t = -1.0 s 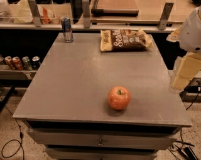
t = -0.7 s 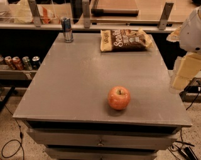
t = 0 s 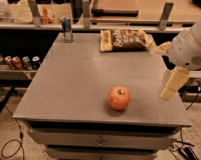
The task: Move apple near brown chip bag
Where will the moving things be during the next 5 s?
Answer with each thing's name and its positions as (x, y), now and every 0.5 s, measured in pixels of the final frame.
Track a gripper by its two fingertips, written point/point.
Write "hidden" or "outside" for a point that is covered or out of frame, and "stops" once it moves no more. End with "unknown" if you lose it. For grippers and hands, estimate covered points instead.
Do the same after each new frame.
robot gripper: (151, 51)/(161, 102) (141, 59)/(149, 109) (136, 62)/(143, 111) (134, 63)/(142, 112) (132, 66)/(139, 115) (129, 68)/(135, 117) (126, 71)/(132, 118) (124, 73)/(131, 120) (122, 73)/(130, 121) (119, 76)/(126, 119) (114, 85)/(118, 110)

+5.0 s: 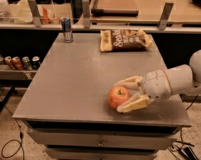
red apple: (119, 98) (120, 94) (125, 84) (126, 80) (131, 70) (138, 57) (140, 50) (140, 49) (139, 48) stops
robot gripper: (114, 85)/(118, 110) (115, 82)/(119, 106) (119, 71)/(125, 96) (121, 68)/(124, 91) (127, 59)/(128, 79) (136, 47)/(133, 64) (140, 41)/(134, 55) (140, 41)/(133, 54) (140, 41)/(132, 52) stops

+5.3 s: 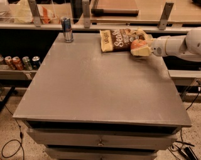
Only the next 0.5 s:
robot gripper: (140, 41)/(132, 52) (140, 37)/(131, 56)

